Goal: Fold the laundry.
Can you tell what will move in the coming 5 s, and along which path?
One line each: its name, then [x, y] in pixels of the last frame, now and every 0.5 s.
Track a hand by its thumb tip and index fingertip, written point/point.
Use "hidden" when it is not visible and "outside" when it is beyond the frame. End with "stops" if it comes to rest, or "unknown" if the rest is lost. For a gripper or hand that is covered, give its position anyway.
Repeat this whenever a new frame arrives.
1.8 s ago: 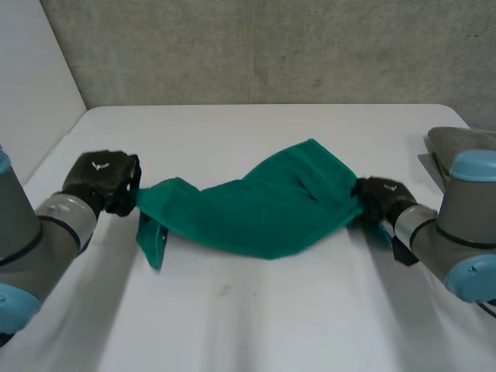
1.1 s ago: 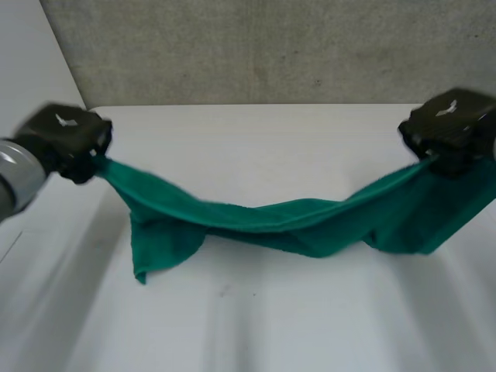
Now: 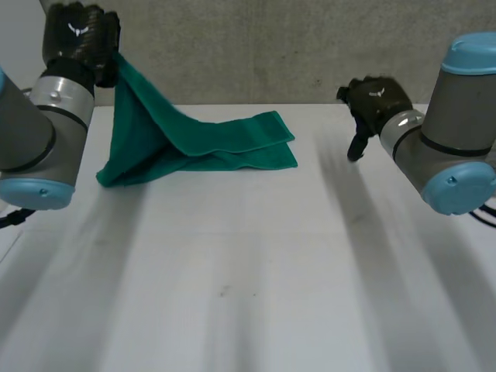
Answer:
green towel: [182, 138] [205, 128] [201, 159] [250, 201] [298, 244] [265, 200] [232, 156] [224, 143] [252, 174] [281, 205] [297, 224]
left robot hand: [112, 68]/[116, 54] outside outside outside [136, 188]/[144, 177] [133, 118]/[141, 109] [130, 49]/[138, 41] [132, 25]/[139, 17] [141, 69]/[148, 58] [150, 113]/[157, 100] [150, 142]/[157, 127]
right robot hand: [352, 159]/[339, 96] [281, 190]/[267, 125] [271, 205]/[276, 183] [337, 198]/[334, 181] [403, 191]/[393, 180] [361, 192]/[343, 164] [318, 193]/[293, 148] [305, 196]/[275, 139] [334, 203]/[304, 142] [364, 210]/[333, 145] [379, 227]/[348, 169]

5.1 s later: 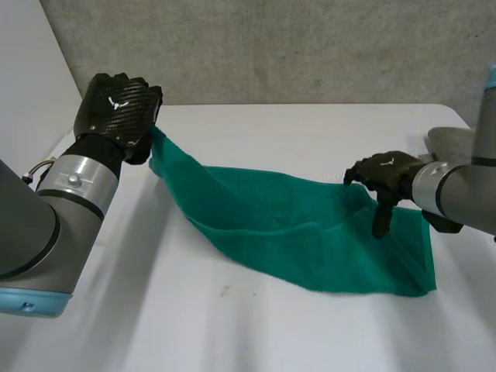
green towel: [297, 225] [297, 225] [297, 225] [295, 221] [288, 230] [278, 238] [257, 97] [245, 155] [256, 210] [263, 203] [263, 197]
left robot hand: [146, 143]/[153, 128] [142, 145]/[149, 130] [139, 145]/[145, 129] [137, 145]/[143, 129] [124, 175]/[133, 161] [108, 222]/[119, 209] outside [107, 174]/[116, 159] [101, 222]/[112, 207] [117, 171]/[123, 160] [135, 166]/[142, 141]
right robot hand: [377, 236]/[346, 183] [375, 226]/[358, 201] [373, 237]/[355, 206] [376, 224]/[362, 198] [394, 218]/[382, 202] [419, 230]/[401, 216] outside [382, 191]/[366, 171] [403, 235]/[386, 218] [395, 173]/[386, 160] [384, 179]/[373, 155]

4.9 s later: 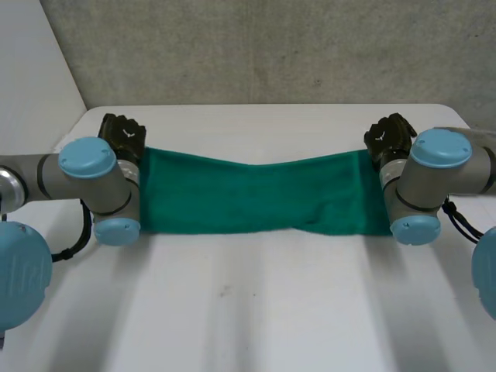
green towel: [263, 195] [262, 203] [263, 202] [265, 209] [266, 216] [266, 218] [263, 221] [239, 225] stops
left robot hand: [136, 159]/[142, 147] [133, 189]/[142, 123] [136, 213]/[146, 145] [131, 212]/[141, 141] [126, 210]/[135, 137] [186, 209]/[208, 137] [180, 209]/[199, 137] [170, 191]/[182, 113] [207, 260]/[210, 198] [214, 200]/[243, 123] [216, 180]/[255, 99]
right robot hand: [377, 164]/[369, 150] [407, 229]/[386, 169] [395, 230]/[384, 209] [301, 226]/[284, 207] [206, 222]/[184, 205] [306, 256]/[288, 207] [329, 204]/[315, 181] [248, 230]/[216, 167] [262, 259]/[247, 206] [263, 267]/[243, 203] [255, 269]/[234, 208]

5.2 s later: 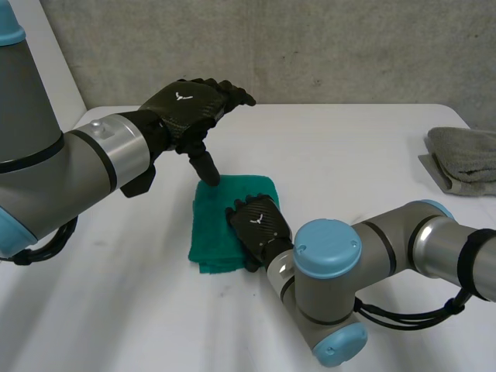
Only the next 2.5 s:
green towel: [238, 224] [283, 209] [328, 195] [377, 177] [432, 154] [465, 140]
left robot hand: [215, 183]/[254, 103] [214, 185]/[252, 105] [214, 188]/[251, 108] [215, 190]/[250, 110] stops
right robot hand: [250, 268]/[229, 212] [299, 241]/[280, 196] [348, 213]/[332, 180] [401, 187]/[387, 160] [459, 163]/[448, 137] [494, 149]/[484, 123]

